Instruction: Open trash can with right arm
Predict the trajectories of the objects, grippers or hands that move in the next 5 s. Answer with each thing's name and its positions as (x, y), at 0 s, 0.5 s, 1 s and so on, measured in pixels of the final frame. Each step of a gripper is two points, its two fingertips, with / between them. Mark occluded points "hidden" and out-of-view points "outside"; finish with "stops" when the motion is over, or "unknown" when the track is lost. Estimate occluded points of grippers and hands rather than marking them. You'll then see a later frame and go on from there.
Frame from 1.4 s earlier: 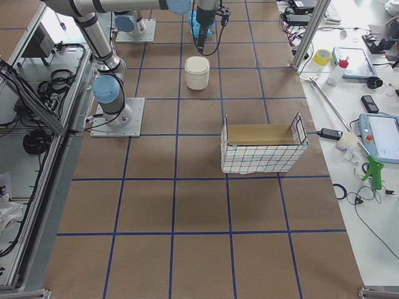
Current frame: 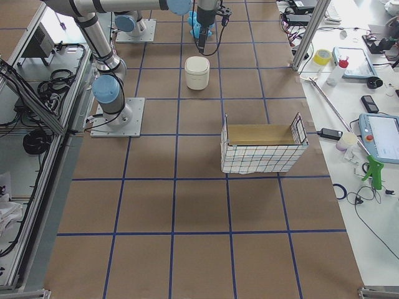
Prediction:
black robot gripper: (201, 53)/(201, 52) (201, 53)/(201, 52) (201, 53)/(201, 52) (201, 53)/(201, 52) (201, 53)/(201, 52) (200, 56)/(200, 55) (200, 60)/(200, 59) (198, 63)/(198, 62) (198, 64)/(198, 63) (198, 65)/(198, 64) (198, 67)/(198, 66)

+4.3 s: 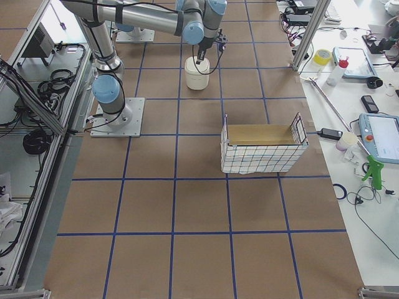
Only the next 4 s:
cream trash can lid: (197, 64) (197, 64) (197, 64) (197, 64) (197, 64) (197, 64) (197, 63) (196, 59) (196, 55)
black robot gripper: (198, 65)/(198, 64) (198, 67)/(198, 65) (197, 68)/(197, 67) (197, 70)/(197, 68) (196, 70)/(196, 69) (201, 66)/(201, 64) (206, 61)/(206, 59) (207, 58)/(207, 57) (207, 56)/(207, 55)

